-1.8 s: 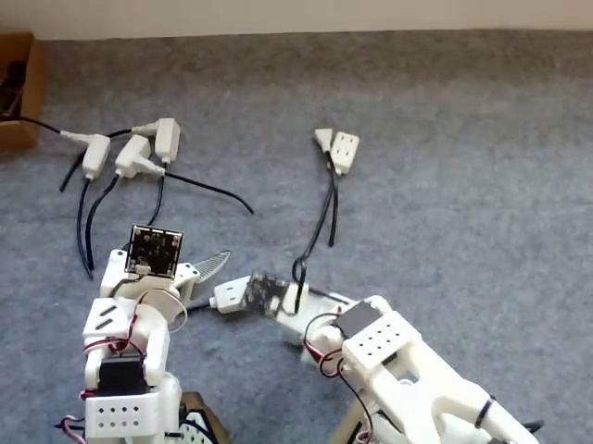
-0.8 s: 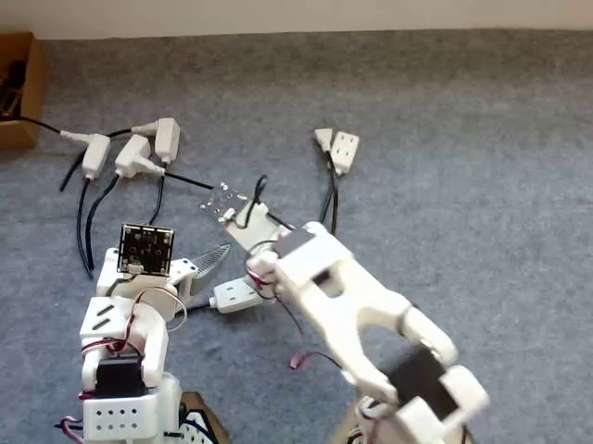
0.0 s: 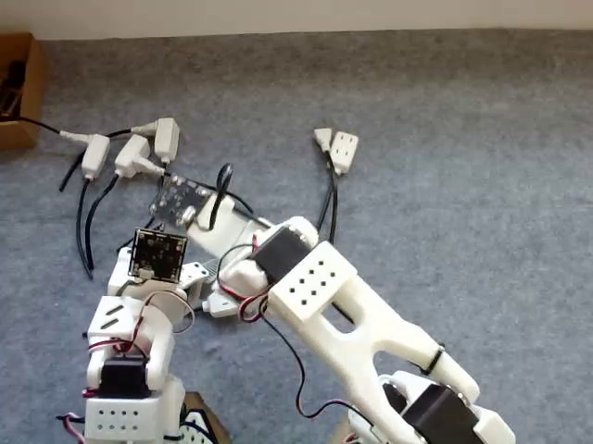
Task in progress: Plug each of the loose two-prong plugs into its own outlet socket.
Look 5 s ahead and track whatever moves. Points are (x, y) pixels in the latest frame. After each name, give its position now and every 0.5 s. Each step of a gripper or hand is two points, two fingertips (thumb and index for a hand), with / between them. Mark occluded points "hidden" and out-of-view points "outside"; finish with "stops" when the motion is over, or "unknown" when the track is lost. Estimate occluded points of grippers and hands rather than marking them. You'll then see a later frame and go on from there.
right gripper: (259, 282)/(248, 297) (292, 282)/(280, 299) (339, 289)/(329, 310) (359, 285)/(348, 309) (359, 281)/(358, 308) (359, 277)/(368, 307) (349, 282)/(361, 311) (347, 285)/(358, 311) (347, 290)/(357, 312) stops

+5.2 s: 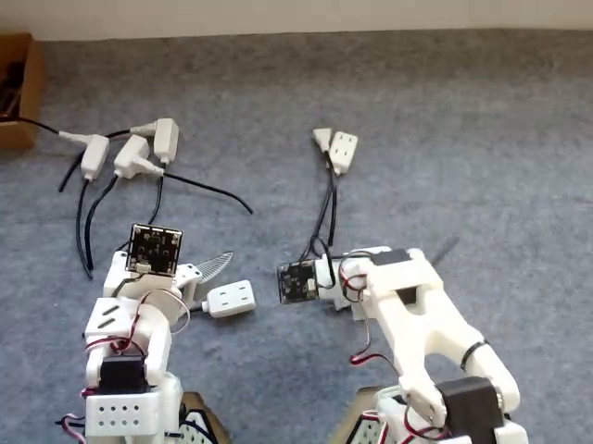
white two-prong plug with black cord: (350, 301) (336, 251) (318, 245) (299, 250) (288, 253) (293, 260) (304, 280) (307, 288) (311, 292) (313, 294) (314, 296)
white two-prong plug with black cord: (324, 142) (308, 135) (295, 134) (283, 135) (276, 135) (276, 135) (276, 136) (280, 141) (287, 144) stops
left gripper: (233, 252)/(158, 265) (233, 252)/(158, 265) (233, 252)/(158, 265) (232, 252)/(157, 265) (232, 252)/(157, 265) (234, 260)/(159, 272) (232, 294)/(159, 304) (236, 329)/(165, 335) stops
right gripper: (348, 292)/(354, 311) (334, 241)/(330, 256) (318, 236)/(310, 250) (302, 241)/(291, 256) (293, 245)/(280, 260) (295, 253)/(284, 266) (305, 274)/(294, 287) (309, 281)/(299, 294) (313, 286)/(303, 299) (315, 288)/(305, 301) (316, 290)/(306, 303)
hand on the left: outside outside outside outside outside outside (250, 434)/(216, 373) (277, 425)/(265, 375) (265, 416)/(246, 366) (211, 412)/(194, 377) (133, 435)/(125, 405)
hand on the right: outside outside outside outside outside outside outside outside outside (319, 435)/(272, 376) (322, 430)/(292, 387)

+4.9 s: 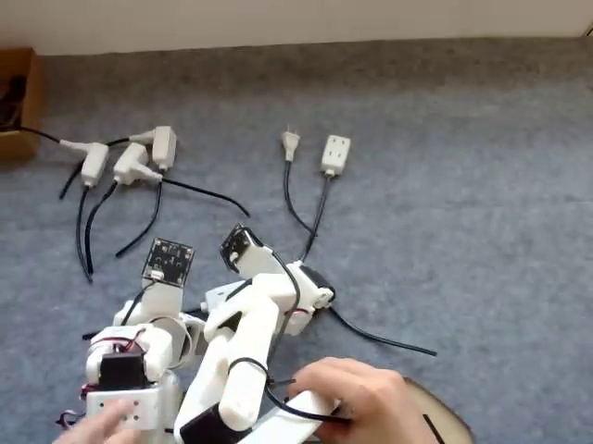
right gripper: (316, 290)/(306, 302) (316, 291)/(306, 304) (331, 307)/(318, 315) (351, 315)/(338, 322) (362, 320)/(348, 328) stops
hand on the right: (318, 431)/(290, 388) (339, 427)/(302, 381) (398, 421)/(357, 370) (442, 427)/(406, 383) (468, 432)/(437, 392) outside outside outside outside outside outside

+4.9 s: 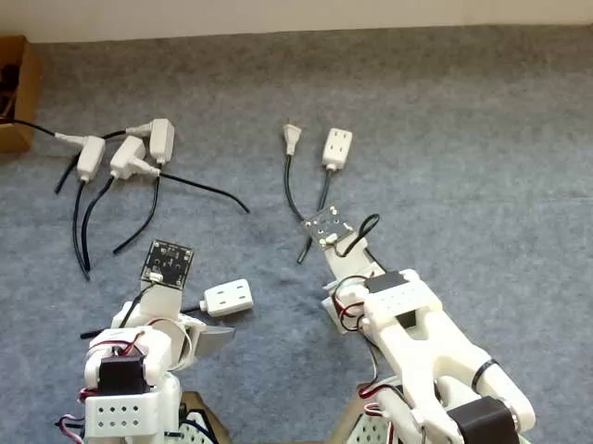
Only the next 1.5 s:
hand on the right: outside (469, 332)/(430, 287) (408, 384)/(372, 356) (394, 393)/(358, 396)

